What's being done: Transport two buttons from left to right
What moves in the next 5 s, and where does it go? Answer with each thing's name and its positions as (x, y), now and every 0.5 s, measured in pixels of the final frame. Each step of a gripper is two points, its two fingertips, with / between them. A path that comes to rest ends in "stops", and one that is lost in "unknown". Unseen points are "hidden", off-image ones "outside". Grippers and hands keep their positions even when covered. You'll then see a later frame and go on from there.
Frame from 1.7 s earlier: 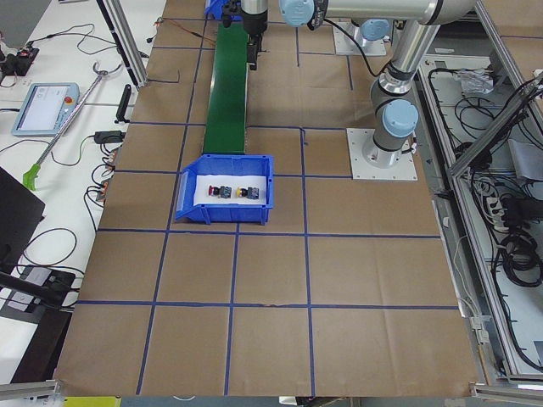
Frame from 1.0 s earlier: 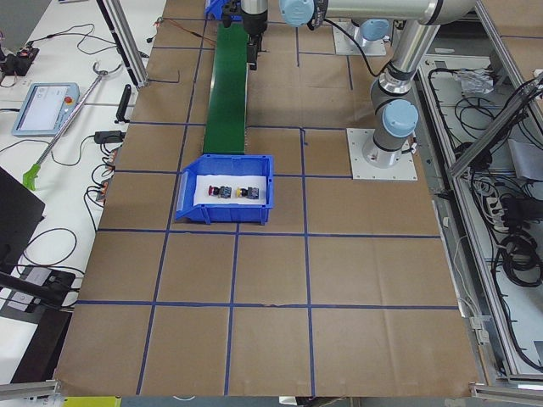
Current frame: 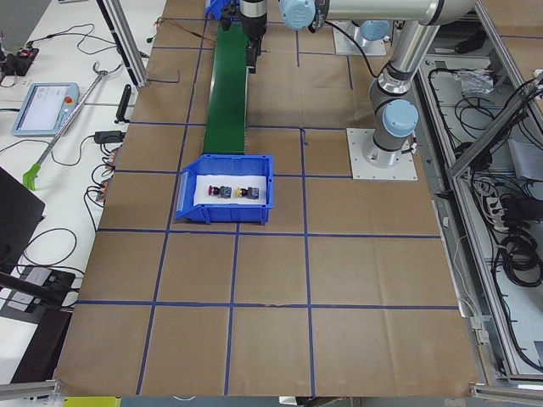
yellow push button: (248, 193) (248, 193) (248, 193) (248, 193) (248, 193) (248, 193) (248, 193) (247, 192) (242, 189) (238, 185) (228, 173)
robot's left gripper: (252, 74)/(257, 57) (248, 112)/(251, 91) (255, 162)/(255, 138) (254, 178)/(254, 154) (248, 185)/(250, 163) (246, 195)/(248, 173) (249, 201)/(251, 180) (250, 203)/(251, 183) (249, 199)/(250, 189) (241, 196)/(241, 186) (233, 180)/(234, 169)

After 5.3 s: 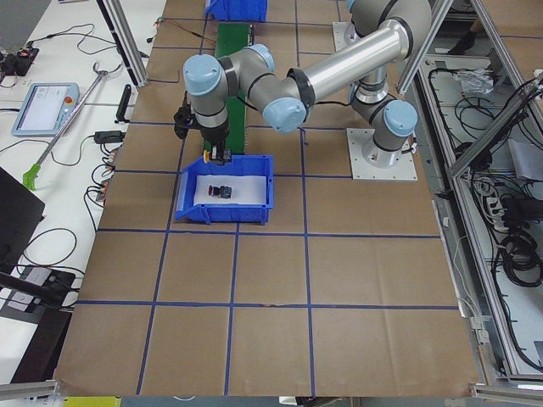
yellow push button: (217, 156) (214, 129) (213, 113) (218, 120) (220, 123) (222, 126) (224, 128) (225, 123) (225, 119) (225, 115) hidden
robot's left gripper: (222, 165)/(223, 154) (213, 132)/(214, 122) (218, 118)/(219, 110) (223, 131)/(224, 123) (225, 136)/(227, 128) (222, 138)/(224, 121) (212, 121)/(215, 102) (203, 118)/(207, 97) (204, 157)/(209, 134) (207, 169)/(211, 146) (203, 178)/(208, 155)

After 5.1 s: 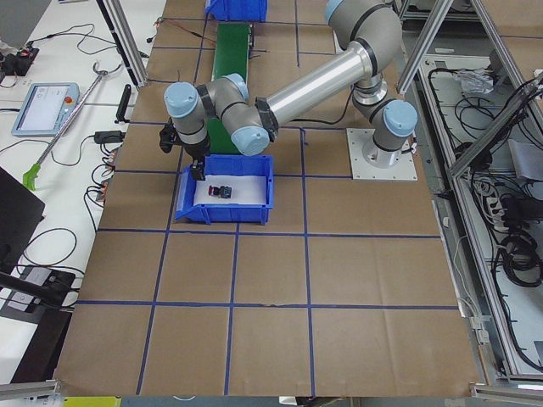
yellow push button: hidden (226, 105) (226, 103) (226, 99) (226, 95) (227, 93) hidden hidden hidden hidden hidden
red push button: (220, 192) (220, 192) (220, 192) (219, 192) (219, 192) (220, 188) (221, 179) (222, 171) (225, 152) (224, 136) (222, 119)
robot's left gripper: (203, 180)/(208, 157) (208, 196)/(211, 173) (213, 201)/(216, 180) (214, 201)/(217, 182) (214, 198)/(216, 186) (211, 195)/(212, 187) (211, 190)/(212, 183) (217, 171)/(218, 164) (220, 159)/(222, 151) (217, 134)/(218, 127) (216, 121)/(217, 114)

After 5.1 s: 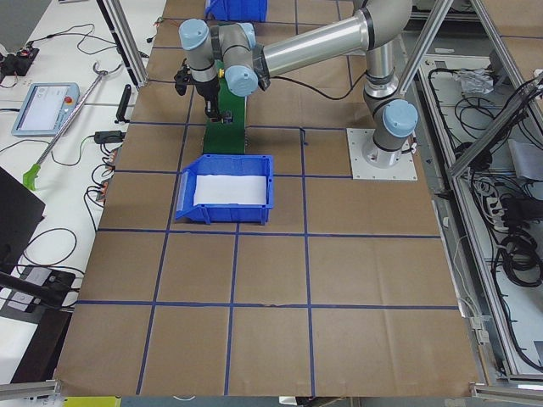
yellow push button: hidden hidden hidden hidden hidden (230, 56) (230, 53) (230, 50) (231, 47) (231, 45) (231, 42)
red push button: (221, 117) (222, 123) (223, 129) (224, 131) (224, 129) (224, 126) (225, 122) (225, 119) (225, 115) (225, 112) (226, 108)
robot's left gripper: (216, 121)/(216, 115) (218, 128)/(218, 122) (218, 133)/(219, 127) (218, 135)/(219, 129) (214, 135)/(216, 120) (215, 118)/(218, 99) (228, 89)/(230, 71) (241, 84)/(243, 66) stops
robot's right gripper: outside outside outside outside outside (253, 3)/outside (240, 13)/(242, 2) (233, 27)/(235, 16) (233, 31)/(235, 21) (231, 36)/(234, 26) (230, 43)/(233, 33)

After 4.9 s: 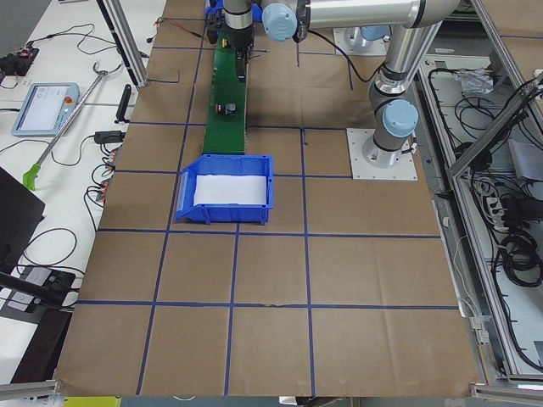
red push button: (226, 109) (226, 105) (226, 101) (227, 98) (227, 94) (227, 91) (227, 87) (227, 83) (228, 80) (228, 76) (228, 73)
robot's right gripper: (230, 42)/(233, 32) (232, 48)/(234, 39) (233, 43)/(234, 38) (235, 6)/(237, 1) outside outside (251, 2)/outside (253, 6)/(254, 1) (252, 5)/outside outside outside

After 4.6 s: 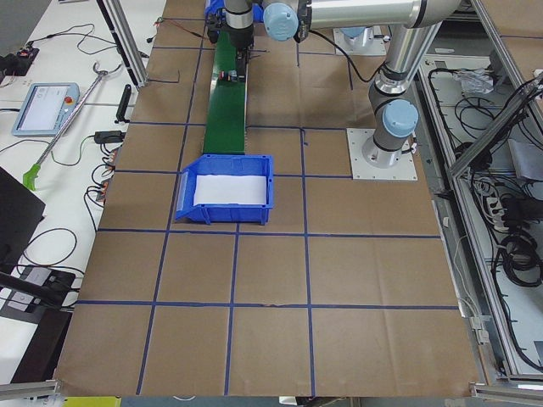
red push button: (228, 75) (228, 72) (228, 69) (229, 66) (229, 63) (229, 60) (230, 56) (230, 53) (230, 50) (230, 47) (231, 44)
robot's right gripper: outside outside outside outside (232, 15)/(233, 6) (229, 25)/(230, 16) (229, 28)/(230, 19) (229, 29)/(231, 21) (230, 33)/(232, 25) (230, 40)/(232, 31) (234, 47)/(235, 38)

